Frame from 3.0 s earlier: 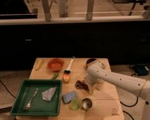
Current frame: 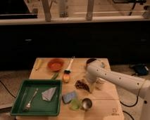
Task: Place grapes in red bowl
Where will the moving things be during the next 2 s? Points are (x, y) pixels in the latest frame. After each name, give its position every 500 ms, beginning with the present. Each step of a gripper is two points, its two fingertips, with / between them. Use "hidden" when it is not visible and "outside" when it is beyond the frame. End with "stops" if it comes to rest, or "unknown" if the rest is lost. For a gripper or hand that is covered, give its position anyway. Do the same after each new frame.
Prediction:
robot's right gripper: (90, 92)/(84, 79) (90, 92)/(84, 79) (90, 92)/(83, 79) (88, 92)/(82, 81) (85, 88)/(83, 85)

